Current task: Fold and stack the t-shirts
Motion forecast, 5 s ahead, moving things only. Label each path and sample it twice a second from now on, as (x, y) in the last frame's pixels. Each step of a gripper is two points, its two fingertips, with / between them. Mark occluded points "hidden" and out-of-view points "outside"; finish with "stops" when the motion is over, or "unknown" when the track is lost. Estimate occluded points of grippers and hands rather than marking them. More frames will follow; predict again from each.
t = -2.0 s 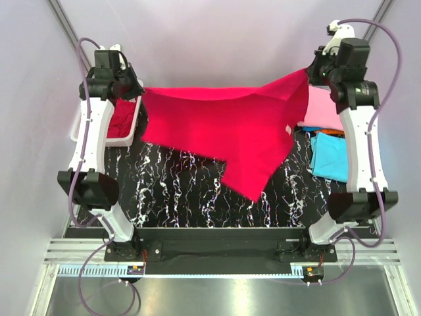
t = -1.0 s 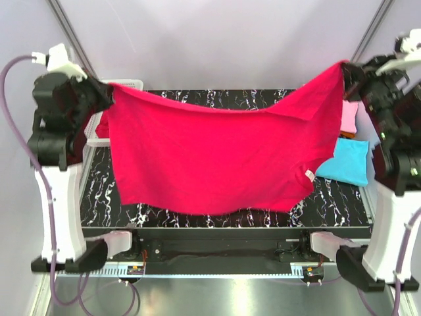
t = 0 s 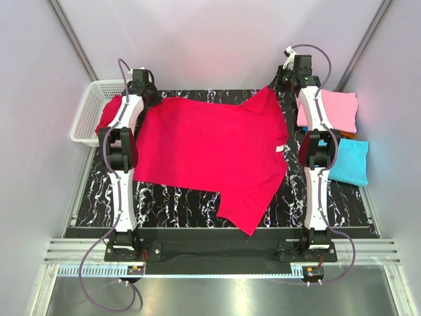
red t-shirt: (216, 151) (216, 151) (214, 153) (213, 159) (213, 161) (212, 162) (212, 162) (213, 162) (219, 165) (228, 170) (233, 172)
robot's left gripper: (161, 102)/(161, 102) (158, 107)/(158, 107) (148, 102)/(148, 102) (141, 111)/(141, 111) (139, 127)/(153, 116) (142, 139)/(159, 128) (152, 169)/(171, 161) (152, 175)/(172, 167) (158, 177)/(178, 171) (148, 194)/(169, 188) (155, 169)/(176, 162)
robot's right gripper: (269, 88)/(269, 88) (269, 101)/(269, 101) (278, 96)/(278, 96) (277, 120)/(277, 120) (272, 134)/(274, 135) (259, 138)/(266, 140) (242, 163)/(248, 165) (245, 177)/(252, 179) (255, 179)/(263, 181) (271, 182)/(279, 183) (273, 155)/(283, 157)

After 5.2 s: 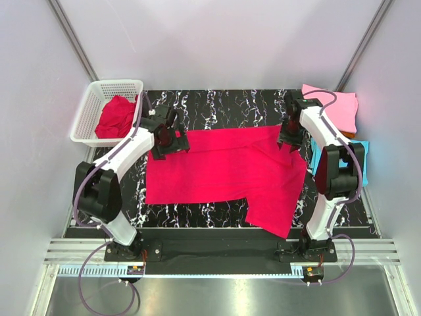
robot's left gripper: (166, 158)/(187, 151) (175, 157)/(195, 150) (176, 158)/(196, 152) (177, 157)/(197, 151) (177, 157)/(197, 151) (190, 150)/(209, 144) (201, 150)/(219, 145) (200, 151)/(218, 147) stops
robot's right gripper: (281, 149)/(290, 152) (283, 154)/(290, 157) (286, 157)/(292, 160) (287, 162)/(293, 165) (286, 160)/(286, 160) (282, 132)/(282, 132) (276, 127)/(278, 128) (287, 116)/(290, 118) (276, 146)/(278, 148) (273, 150)/(274, 151) (274, 153)/(276, 154)

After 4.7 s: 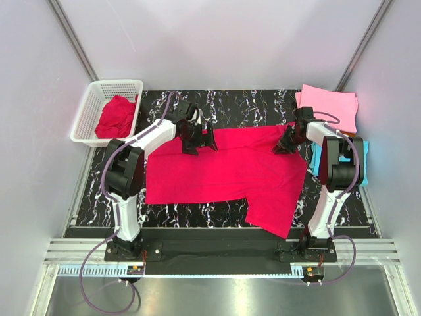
robot's left gripper: (199, 154)/(217, 150) (199, 154)/(217, 150) (198, 156)/(216, 151) (198, 157)/(216, 152) (197, 158)/(215, 154) (196, 160)/(214, 156) (195, 159)/(214, 155) (194, 161)/(213, 157) (194, 160)/(213, 157) stops
robot's right gripper: (273, 151)/(275, 153) (274, 153)/(275, 153) (271, 152)/(271, 152) (269, 146)/(269, 146) (261, 152)/(261, 152) (257, 165)/(259, 166) (274, 164)/(275, 165) (286, 154)/(287, 154) (291, 156)/(291, 156) (292, 149)/(293, 150) (291, 150)/(291, 150)

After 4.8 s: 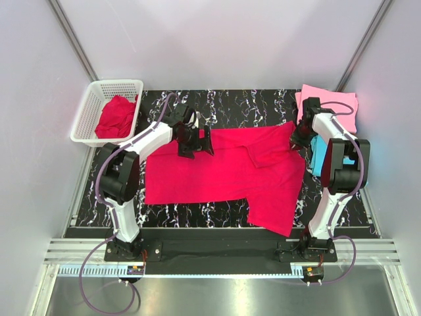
robot's left gripper: (195, 157)/(213, 154) (195, 158)/(213, 155) (195, 158)/(213, 155) (195, 158)/(213, 155) (195, 158)/(213, 154) (195, 158)/(213, 155) (190, 162)/(209, 159) (157, 186)/(177, 176) (138, 210)/(156, 194) (147, 206)/(163, 189) (154, 181)/(173, 170)
robot's right gripper: (291, 149)/(292, 150) (289, 153)/(291, 154) (288, 155)/(290, 157) (289, 156)/(289, 156) (293, 150)/(293, 150) (287, 175)/(287, 175) (285, 170)/(288, 171) (287, 185)/(290, 187) (286, 198)/(289, 200) (280, 208)/(282, 210) (272, 172)/(285, 179)

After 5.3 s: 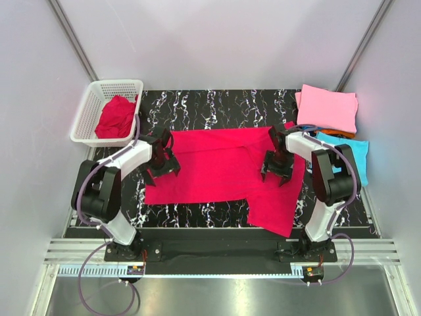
red t-shirt: (232, 172) (232, 171) (228, 156) (226, 140) stops
robot's left gripper: (156, 184)/(175, 175) (162, 176)/(180, 167) (162, 156)/(179, 146) (163, 147)/(179, 137) (152, 146)/(171, 135) (149, 181)/(163, 169) (145, 172)/(155, 161) (148, 170)/(153, 164) (149, 169)/(151, 166) stops
robot's right gripper: (265, 181)/(279, 185) (264, 179)/(279, 182) (261, 164)/(275, 165) (259, 145)/(273, 146) (270, 146)/(286, 148) (267, 163)/(283, 168) (266, 166)/(281, 172) (266, 166)/(281, 172) (267, 169)/(282, 175) (273, 175)/(289, 184) (275, 189)/(286, 197)

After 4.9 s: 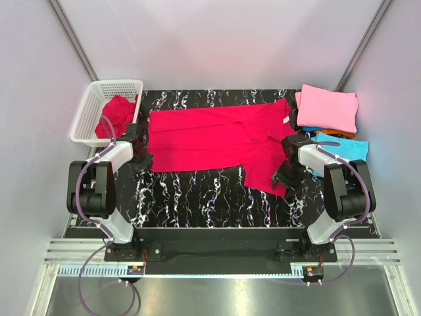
red t-shirt: (229, 142) (230, 142) (230, 143) (230, 143) (230, 143) (229, 143) (229, 143) (228, 145) (228, 152) (229, 157) (230, 161)
robot's left gripper: (149, 167)/(149, 167) (149, 168)/(149, 168) (148, 169)/(148, 169) (148, 169)/(148, 169) (148, 168)/(148, 168) (147, 167)/(147, 167) (147, 165)/(147, 165) (145, 163)/(145, 163) (145, 173)/(145, 173) (147, 180)/(147, 180) (146, 184)/(146, 184)
robot's right gripper: (275, 189)/(286, 196) (280, 190)/(290, 198) (285, 191)/(294, 198) (288, 182)/(298, 190) (291, 191)/(297, 195) (290, 193)/(296, 197) (291, 194)/(291, 194) (291, 196)/(291, 196) (294, 197)/(294, 197) (298, 203)/(298, 203) (298, 186)/(298, 186)

